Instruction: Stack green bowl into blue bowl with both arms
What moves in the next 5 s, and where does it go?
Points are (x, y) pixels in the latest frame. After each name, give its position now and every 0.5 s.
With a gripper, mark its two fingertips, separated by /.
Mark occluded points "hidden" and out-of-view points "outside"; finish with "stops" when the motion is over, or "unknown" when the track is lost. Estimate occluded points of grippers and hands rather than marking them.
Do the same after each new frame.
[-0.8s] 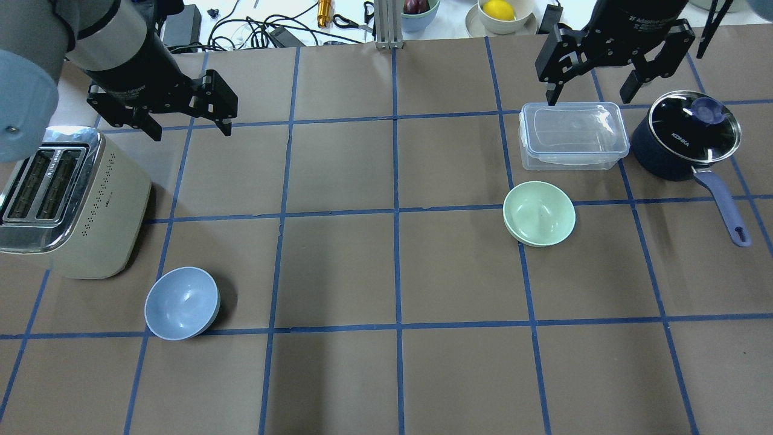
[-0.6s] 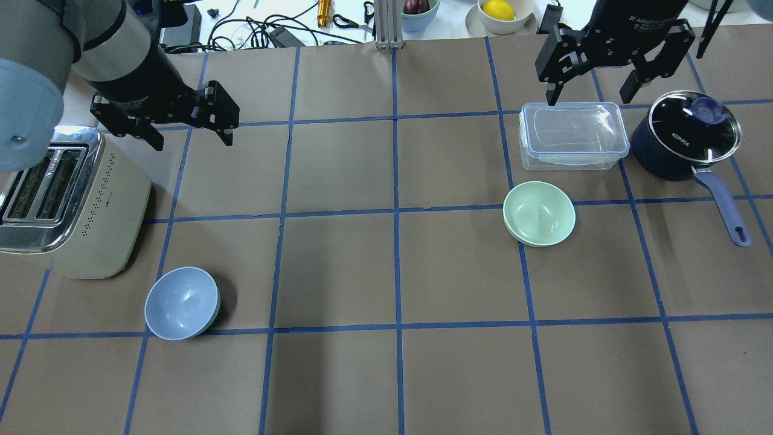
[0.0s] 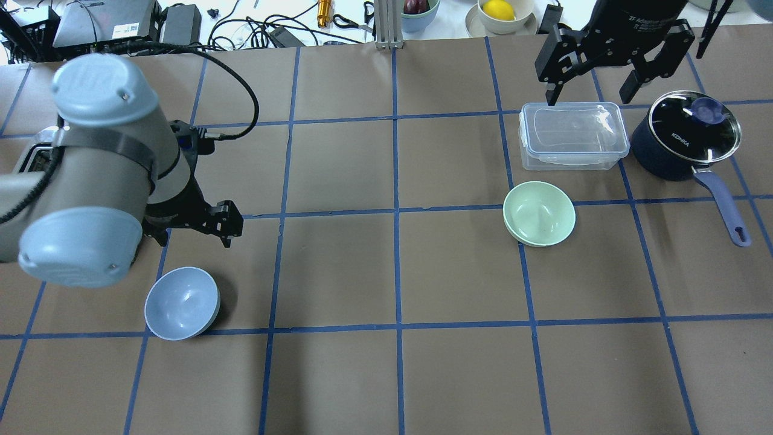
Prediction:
blue bowl: (182, 303) (182, 303) (183, 304) (200, 280) (277, 228) (322, 211) (363, 200) (378, 195) stops
green bowl: (539, 214) (539, 214) (539, 214) (539, 214) (539, 214) (538, 215) (537, 216) (504, 197) (456, 168) (424, 166) (400, 176)
robot's left gripper: (167, 239)/(225, 240) (194, 298)/(242, 295) (209, 305)/(239, 304) (236, 280)/(238, 279) (306, 222)/(309, 222) (375, 181)/(377, 181) (402, 186)/(404, 185) (405, 172)/(415, 169) (320, 136)/(363, 129) (200, 108)/(255, 105) (184, 116)/(240, 110)
robot's right gripper: (552, 101)/(620, 99) (549, 102)/(617, 101) (550, 103)/(617, 102) (559, 143)/(619, 143) (558, 202)/(608, 204) (550, 226)/(589, 228) (565, 228)/(568, 228) (558, 191)/(561, 191) (495, 169)/(498, 169) (414, 177)/(416, 178) (400, 188)/(402, 188)

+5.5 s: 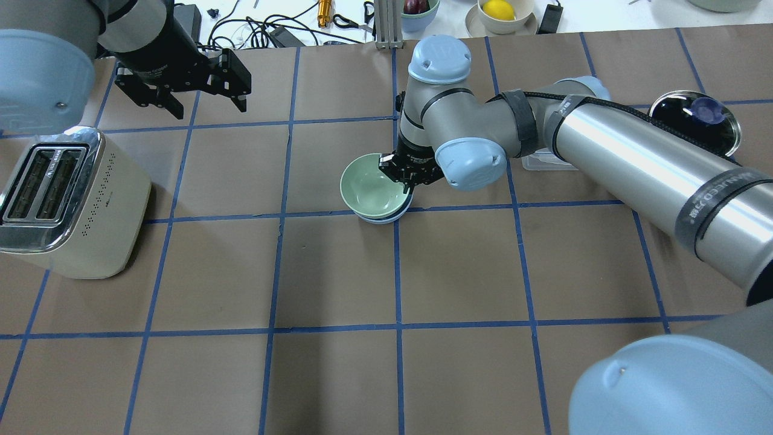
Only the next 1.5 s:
robot's right gripper: (408, 189)/(410, 189) (407, 179)/(422, 181) (438, 129)/(487, 134) (530, 109)/(592, 108)

